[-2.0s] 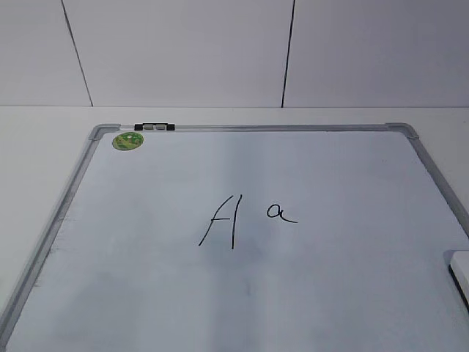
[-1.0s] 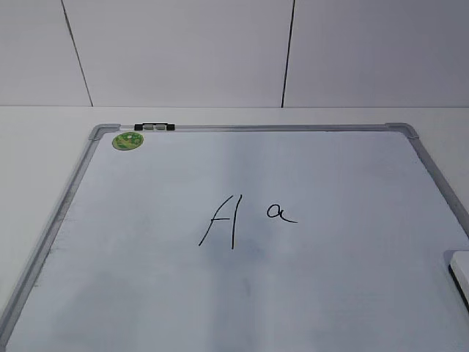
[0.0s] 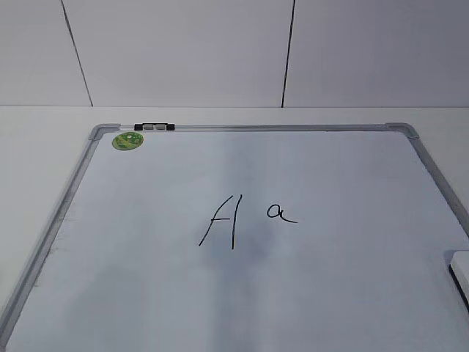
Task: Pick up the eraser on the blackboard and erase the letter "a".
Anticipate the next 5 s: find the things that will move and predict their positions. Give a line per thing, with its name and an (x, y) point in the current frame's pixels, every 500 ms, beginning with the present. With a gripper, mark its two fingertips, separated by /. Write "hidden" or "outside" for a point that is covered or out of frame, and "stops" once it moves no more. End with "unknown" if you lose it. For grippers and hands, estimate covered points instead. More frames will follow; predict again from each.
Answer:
robot's left gripper: outside outside outside outside/(24, 187) (9, 211)/(50, 207) (18, 218)/(57, 214) (21, 217)/(60, 214) stops
robot's right gripper: outside outside outside outside outside outside outside outside outside (468, 318)/outside outside

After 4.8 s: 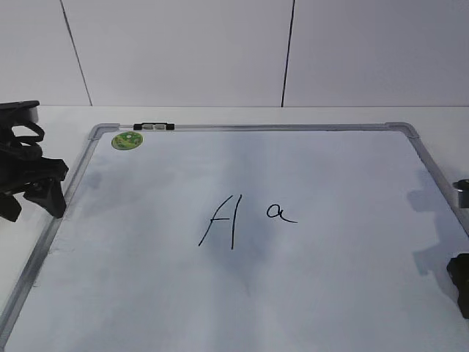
white eraser with black base: (468, 300) (468, 300) (468, 300) (468, 300) (468, 300) (468, 300) (468, 300) (468, 270) (455, 245) (391, 223) (333, 215)
robot's left gripper: (22, 216)/(61, 213) (21, 218)/(60, 214) (22, 219)/(57, 216) (25, 218)/(56, 215) (28, 231)/(58, 228) (31, 234)/(59, 231) (44, 233)/(56, 232) stops
robot's right gripper: outside outside outside outside outside outside outside (466, 294)/outside (434, 247)/outside (373, 237)/(410, 230) (301, 222)/(331, 205)

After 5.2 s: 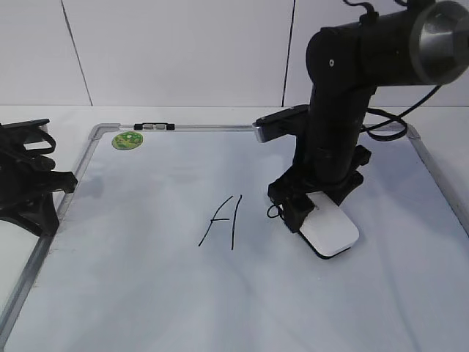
white eraser with black base: (319, 219) (316, 219) (310, 220) (307, 222) (322, 213) (328, 198) (365, 191) (439, 201) (450, 204) (439, 213) (438, 213)
robot's right gripper: (293, 230)/(323, 213) (293, 235)/(322, 217) (288, 232)/(316, 214) (278, 237)/(305, 216) (306, 223)/(334, 203) (295, 207)/(328, 193) (345, 177)/(384, 171) (432, 195)/outside (427, 207)/(467, 203) (420, 224)/(458, 220) (419, 224)/(458, 219)

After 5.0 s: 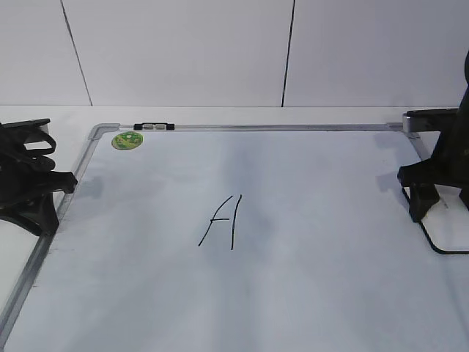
robot's left gripper: (45, 232)/(53, 231) (44, 232)/(53, 231) (40, 232)/(55, 231) (30, 226)/(64, 224) (4, 132)/(41, 133) outside outside outside outside outside outside
robot's right gripper: (419, 224)/(458, 219) (418, 209)/(458, 206) (419, 173)/(461, 170) (420, 157)/(463, 155) (438, 117)/outside outside outside outside outside outside outside

